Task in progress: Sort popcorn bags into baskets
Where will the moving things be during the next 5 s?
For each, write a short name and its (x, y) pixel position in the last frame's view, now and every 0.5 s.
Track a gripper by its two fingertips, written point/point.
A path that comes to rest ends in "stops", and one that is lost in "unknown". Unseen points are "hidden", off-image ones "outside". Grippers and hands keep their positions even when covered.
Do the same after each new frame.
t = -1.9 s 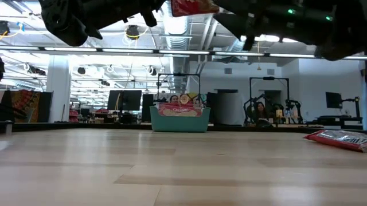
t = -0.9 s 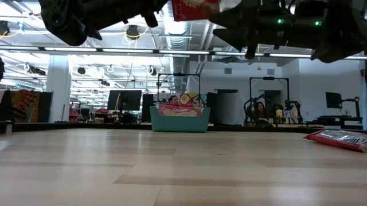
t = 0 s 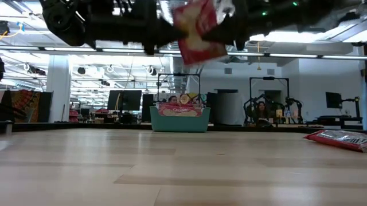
red popcorn bag: (200, 31) (197, 70) (187, 91) (183, 104) (182, 106) (181, 108) stops
red popcorn bag: (341, 140) (341, 140) (341, 140) (341, 140) (341, 140) (341, 140) (341, 140) (341, 140) (341, 140) (341, 140) (331, 123)
robot's left gripper: (188, 32)/(189, 31) (165, 84)/(170, 85) (136, 82)/(141, 85) (128, 75)/(134, 77) (126, 77)/(132, 79) (123, 80)/(128, 82) (114, 80)/(120, 81) (144, 93)/(148, 94) (174, 82)/(177, 83) (176, 78)/(179, 79) (176, 78)/(179, 79)
robot's right gripper: (202, 39)/(203, 40) (201, 70)/(201, 70) (188, 90)/(188, 90) (189, 107)/(189, 107) (186, 108)/(186, 108) (194, 73)/(196, 77) (210, 77)/(211, 80) (266, 85)/(265, 90) (326, 87)/(316, 96) outside (366, 146)/(365, 145)

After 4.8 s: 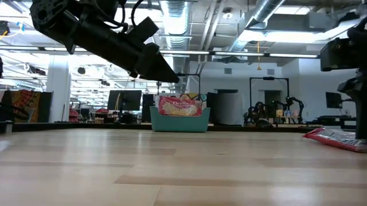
red popcorn bag: (341, 140) (315, 97) (292, 49) (266, 46) (239, 42) (223, 36) (209, 28) (190, 15) (195, 14) (205, 38) (221, 75)
robot's left gripper: (175, 78)/(179, 79) (179, 72)/(183, 73) (195, 23)/(193, 16) (206, 37)/(201, 28) (214, 47)/(214, 40) (222, 39)/(222, 39) (205, 34)/(205, 34) (189, 7)/(189, 7) (197, 7)/(197, 6) (198, 57)/(199, 53) (216, 51)/(216, 44)
robot's right gripper: outside (317, 69)/(317, 69) (284, 4)/(284, 4) (242, 14)/(242, 14) (232, 3)/(232, 3) (222, 2)/(220, 6) (241, 13)/(241, 24) (227, 15)/(226, 31) (198, 37)/(199, 42) (231, 63)/(231, 63) (260, 89)/(260, 89)

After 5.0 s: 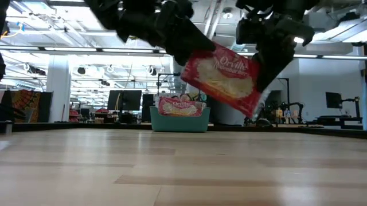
red popcorn bag: (222, 78) (219, 73) (200, 88) (184, 94) (178, 98) (180, 105) (181, 109) stops
robot's left gripper: (217, 53)/(216, 46) (213, 55)/(213, 55) (194, 73)/(194, 73) (176, 82)/(176, 82) (168, 88)/(168, 88) (171, 103)/(171, 103) (165, 110)/(166, 111) (162, 97)/(165, 98) (163, 71)/(165, 70) (185, 51)/(185, 46) (194, 58)/(196, 54)
robot's right gripper: (260, 90)/(260, 90) (252, 79)/(251, 80) (261, 67)/(264, 68) (272, 89)/(276, 89) (255, 80)/(259, 81) (251, 74)/(254, 77) (250, 74)/(254, 77) (254, 76)/(258, 79) (291, 85)/(292, 89) outside outside

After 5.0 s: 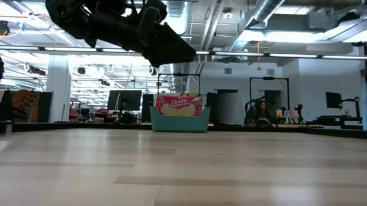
red popcorn bag: hidden hidden (290, 141) (290, 141) (285, 139) (268, 120) (261, 123) (265, 140) (258, 140) (251, 123) (247, 97)
robot's left gripper: (195, 57)/(196, 53) (193, 61)/(195, 58) (191, 66)/(193, 64) (188, 73)/(190, 71) (185, 79)/(187, 77) (190, 71)/(192, 65) (187, 79)/(188, 74) (173, 99)/(176, 96) (169, 104)/(172, 102) (172, 99)/(176, 97) (188, 74)/(191, 71)
robot's right gripper: outside (333, 133)/(333, 133) (313, 95)/(315, 97) (304, 125)/(312, 131) (309, 137)/(310, 137) (263, 84)/(263, 84) (270, 88)/(270, 89) (281, 120)/(285, 120) (275, 152)/(278, 150) (266, 116)/(266, 116) (259, 63)/(259, 63)

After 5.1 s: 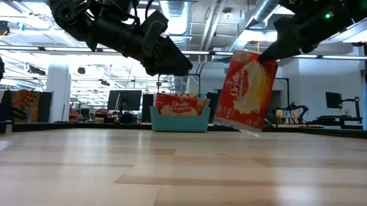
red popcorn bag: (246, 92) (233, 67) (225, 49) (218, 47) (205, 50) (177, 73) (181, 80) (181, 86) (178, 96) (181, 97) (179, 102)
robot's left gripper: (190, 70)/(192, 67) (196, 56)/(197, 50) (193, 59)/(197, 53) (207, 67)/(209, 65) (193, 69)/(193, 69) (160, 79)/(160, 79) (165, 94)/(164, 95) (167, 87)/(167, 88) (161, 100)/(161, 101) (165, 99)/(164, 99) (160, 109)/(160, 109)
robot's right gripper: (258, 59)/(258, 59) (247, 38)/(247, 38) (240, 23)/(240, 23) (233, 22)/(233, 22) (234, 33)/(236, 33) (235, 45)/(240, 46) (237, 51)/(242, 52) (236, 53)/(241, 54) (236, 55)/(241, 56) (235, 58)/(239, 59) (234, 60)/(239, 61)

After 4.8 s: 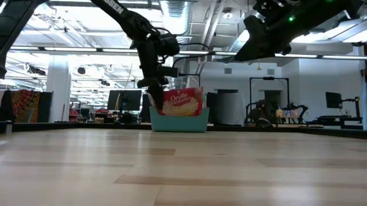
robot's left gripper: (162, 109)/(162, 109) (163, 105)/(162, 105) (160, 105)/(160, 105) (163, 105)/(162, 105) (162, 104)/(162, 105) (161, 104)/(161, 105) (162, 104)/(161, 105) (155, 105)/(155, 106) (151, 101)/(151, 101) (153, 84)/(153, 84) (153, 62)/(153, 61)
robot's right gripper: (235, 59)/(239, 60) (233, 61)/(238, 62) (229, 62)/(234, 64) (229, 63)/(234, 64) (227, 62)/(232, 64) (195, 72)/(197, 74) (185, 93)/(186, 95) (185, 97)/(186, 98) (180, 89)/(183, 92) (195, 68)/(197, 72) (214, 46)/(214, 51)

